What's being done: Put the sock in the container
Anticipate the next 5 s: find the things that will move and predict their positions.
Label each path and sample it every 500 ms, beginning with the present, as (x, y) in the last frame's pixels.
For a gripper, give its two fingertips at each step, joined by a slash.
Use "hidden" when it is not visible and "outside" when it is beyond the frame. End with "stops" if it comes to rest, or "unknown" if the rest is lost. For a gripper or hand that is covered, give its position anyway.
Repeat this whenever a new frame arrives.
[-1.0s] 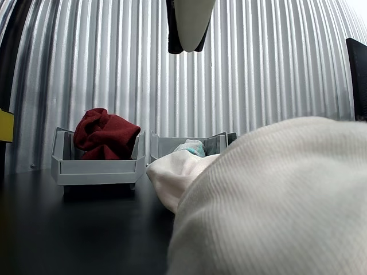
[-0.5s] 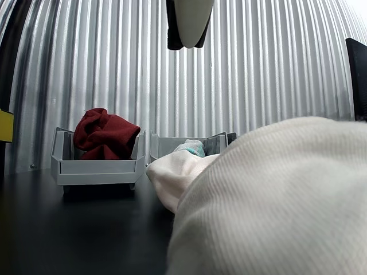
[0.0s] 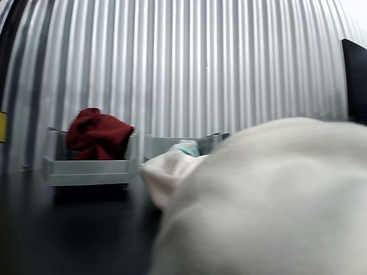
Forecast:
grey and turquoise sock: hidden hidden (192, 176) (192, 178) (195, 180) (196, 130) (194, 67) (192, 90) (193, 127) stops
white robot gripper: outside outside (192, 96)/(182, 96) (191, 142)/(172, 132) (190, 180)/(173, 165) (190, 134)/(179, 124) (188, 68)/(180, 65) (186, 91)/(178, 88) (187, 131)/(179, 125) (187, 136)/(174, 116) outside

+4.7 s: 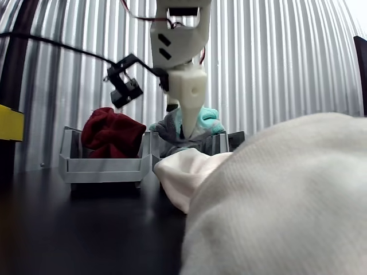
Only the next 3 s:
grey and turquoise sock: (189, 128) (193, 127) (197, 126) (201, 125) stops
white robot gripper: (186, 137)/(173, 112) outside outside outside outside outside (189, 36)/(176, 38)

